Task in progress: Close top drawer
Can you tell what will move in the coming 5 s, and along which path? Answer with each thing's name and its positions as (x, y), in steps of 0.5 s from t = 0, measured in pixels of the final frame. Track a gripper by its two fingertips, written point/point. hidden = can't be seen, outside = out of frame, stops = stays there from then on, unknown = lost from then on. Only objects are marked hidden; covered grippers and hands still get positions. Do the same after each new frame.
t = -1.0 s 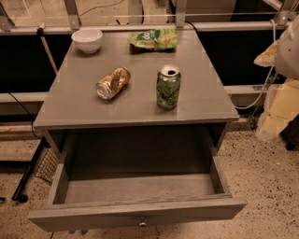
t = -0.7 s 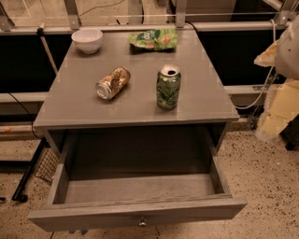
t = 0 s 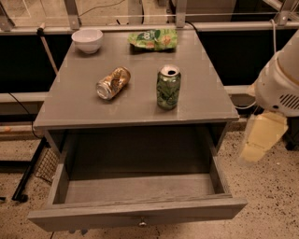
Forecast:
gray wooden top drawer: (139, 174) (139, 174) (139, 174) (139, 174) (139, 174) (139, 174) (139, 174) (139, 174) (139, 174) (139, 169) (138, 158)
robot gripper with yellow fingers: (243, 163)/(247, 91) (223, 188)/(234, 124) (214, 199)/(227, 155) (207, 213)/(219, 190) (200, 224)/(210, 211) (196, 230)/(205, 219) (201, 229)/(207, 219) (204, 227)/(209, 219) (205, 224)/(210, 218) (204, 220)/(209, 213) (201, 211)/(206, 205)

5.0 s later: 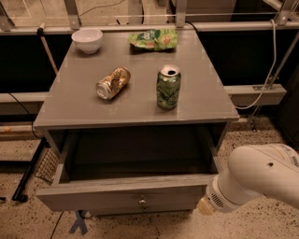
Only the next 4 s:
gray wooden top drawer: (138, 158) (138, 156) (138, 150) (138, 144) (137, 133) (137, 132) (137, 130) stops
robot gripper with yellow fingers: (201, 211)/(206, 205) (200, 208)/(205, 202) (197, 199)/(202, 193) (191, 183)/(196, 177) (186, 166)/(191, 161) (187, 165)/(193, 160) (192, 162)/(197, 156) (197, 164)/(202, 158) (209, 169)/(214, 163)

